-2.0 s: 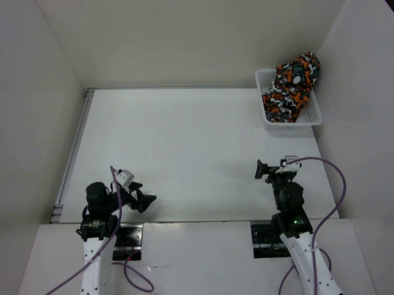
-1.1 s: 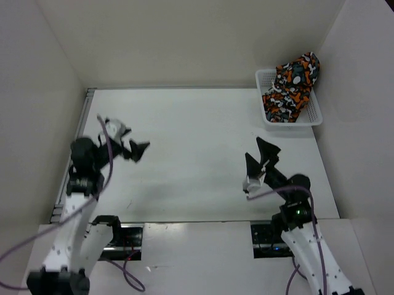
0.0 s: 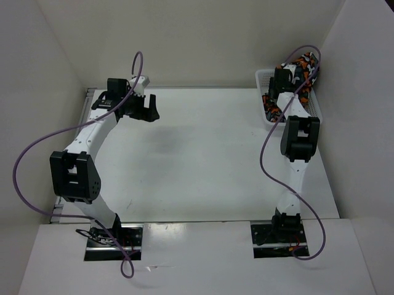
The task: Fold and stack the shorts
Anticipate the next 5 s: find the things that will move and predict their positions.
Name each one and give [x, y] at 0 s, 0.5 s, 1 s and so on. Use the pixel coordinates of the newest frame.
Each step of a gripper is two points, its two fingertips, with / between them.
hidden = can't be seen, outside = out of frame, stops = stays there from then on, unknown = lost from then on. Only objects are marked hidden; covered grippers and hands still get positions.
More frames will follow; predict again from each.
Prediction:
orange camouflage shorts: [291, 90] [290, 89] [286, 81] [265, 51] [225, 77] [205, 136] [205, 136] [205, 136] [206, 138] [217, 147] [220, 157]
robot's left gripper: [143, 113]/[159, 117] [143, 113]/[159, 117] [142, 107]/[159, 112] [137, 106]/[154, 112] [97, 107]/[120, 110] [101, 120]/[122, 122] [96, 127]/[117, 128] [101, 133]/[120, 133] [107, 132]/[125, 132] [135, 112]/[151, 115] [151, 139]/[166, 142]
robot's right gripper: [276, 96]/[292, 99] [279, 98]/[279, 98] [292, 65]/[292, 65] [277, 5]/[277, 5] [218, 20]/[236, 16] [195, 93]/[212, 84] [173, 138]/[185, 124] [179, 137]/[181, 135] [181, 137]/[181, 137] [215, 150]/[215, 150] [228, 152]/[228, 152]

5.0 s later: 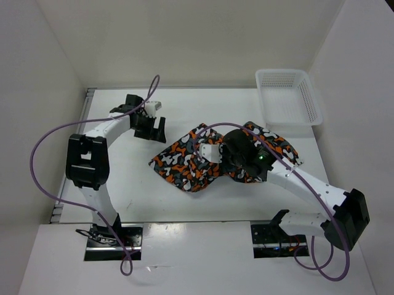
orange camouflage shorts: [220, 157] [220, 157] [219, 156] [220, 156] [216, 137] [185, 90] [147, 96] [159, 122] [177, 130] [179, 136] [180, 153]
robot's left gripper: [151, 139]/[166, 142] [151, 163]/[166, 168] [143, 157]/[159, 163] [155, 170]/[155, 170] [139, 130]/[139, 130] [81, 67]/[81, 67] [21, 61]/[21, 61] [86, 40]/[86, 40] [127, 68]/[127, 68] [129, 110]/[129, 110] [130, 154]/[130, 154]
robot's right gripper: [228, 152]/[228, 152] [230, 151]/[230, 151] [230, 151]/[230, 151] [229, 149]/[229, 149] [230, 103]/[230, 103] [243, 50]/[243, 50] [256, 48]/[256, 48] [233, 84]/[233, 84] [232, 99]/[232, 99] [236, 111]/[236, 111] [239, 138]/[239, 138]

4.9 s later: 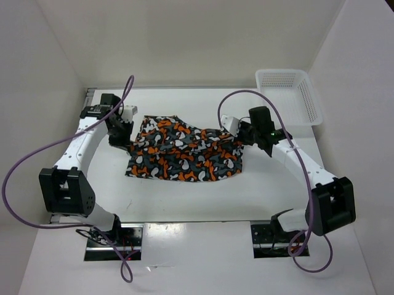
orange camouflage shorts: [181, 152] [177, 157] [175, 160] [176, 160] [176, 158] [176, 158] [175, 158] [175, 158] [174, 156] [175, 155] [176, 154]
robot's left gripper: [130, 150]/[130, 150] [124, 173]/[130, 174] [125, 131]/[137, 132] [134, 126]/[146, 127] [141, 129]/[143, 129] [135, 129]/[142, 130] [132, 131]/[141, 132] [135, 132]/[137, 132] [135, 131]/[135, 131] [132, 122]/[132, 122] [133, 124]/[134, 124]
robot's right gripper: [240, 134]/[240, 134] [237, 176]/[235, 155] [213, 144]/[214, 139] [218, 169]/[218, 169] [225, 171]/[225, 171] [227, 164]/[227, 163] [227, 164]/[227, 163] [227, 164]/[227, 163] [227, 163]/[227, 163] [227, 163]/[227, 162] [229, 122]/[239, 118]

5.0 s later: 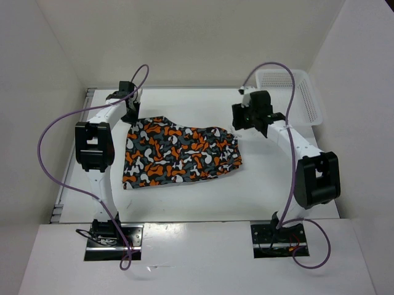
orange camouflage shorts: [176, 154] [176, 154] [176, 152] [183, 149] [198, 142] [211, 138] [203, 141] [193, 142] [184, 138] [180, 140] [179, 141]
robot's left gripper: [133, 123]/[134, 124] [133, 124]/[135, 124] [131, 124]/[135, 124] [128, 125]/[140, 127] [142, 147]/[153, 148] [155, 144]/[165, 146] [175, 142]/[175, 142] [174, 141]/[174, 141] [152, 136]/[158, 137] [132, 128]/[142, 130] [142, 134]/[154, 135]
robot's right gripper: [231, 125]/[242, 122] [228, 153]/[240, 155] [231, 156]/[231, 156] [237, 143]/[237, 143] [250, 131]/[250, 131] [255, 117]/[255, 117] [225, 118]/[225, 118] [189, 131]/[189, 131] [185, 137]/[185, 137] [150, 152]/[157, 138] [175, 164]/[177, 152]

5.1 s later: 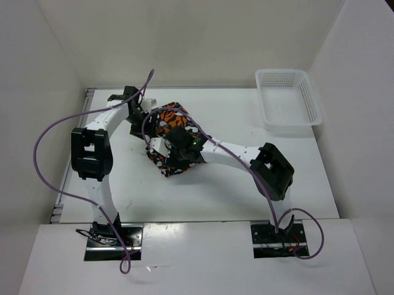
orange camouflage shorts: [179, 141] [178, 140] [178, 140] [177, 137] [177, 135] [178, 133] [178, 131] [178, 132] [180, 140] [180, 143] [180, 144]
robot's left gripper: [144, 138]/[156, 139] [149, 154]/[158, 154] [153, 153]/[156, 153] [155, 142]/[157, 142] [157, 126]/[159, 126] [144, 126]/[158, 128] [138, 115]/[156, 119] [146, 144]/[163, 148] [150, 158]/[160, 160] [148, 162]/[158, 165] [147, 162]/[158, 165]
robot's right gripper: [177, 166]/[179, 154] [175, 159]/[177, 146] [176, 157]/[176, 157] [173, 160]/[173, 160] [172, 165]/[172, 161] [170, 150]/[172, 144] [196, 136]/[203, 130] [199, 156]/[206, 153] [204, 166]/[204, 166] [198, 121]/[205, 116] [187, 136]/[192, 129]

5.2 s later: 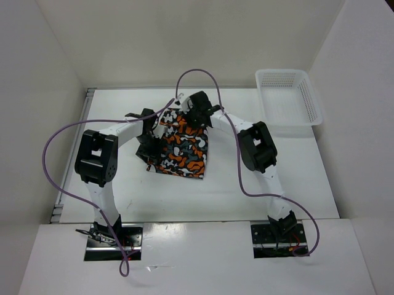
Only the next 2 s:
robot's left gripper: [147, 162]/[158, 165] [144, 160]/[161, 165] [145, 151]/[161, 154] [89, 108]/[110, 107] [76, 127]/[98, 123]
robot's right gripper: [189, 126]/[190, 125] [191, 121]/[196, 117] [210, 86]/[222, 79] [245, 108]/[262, 99] [264, 115]/[282, 109]

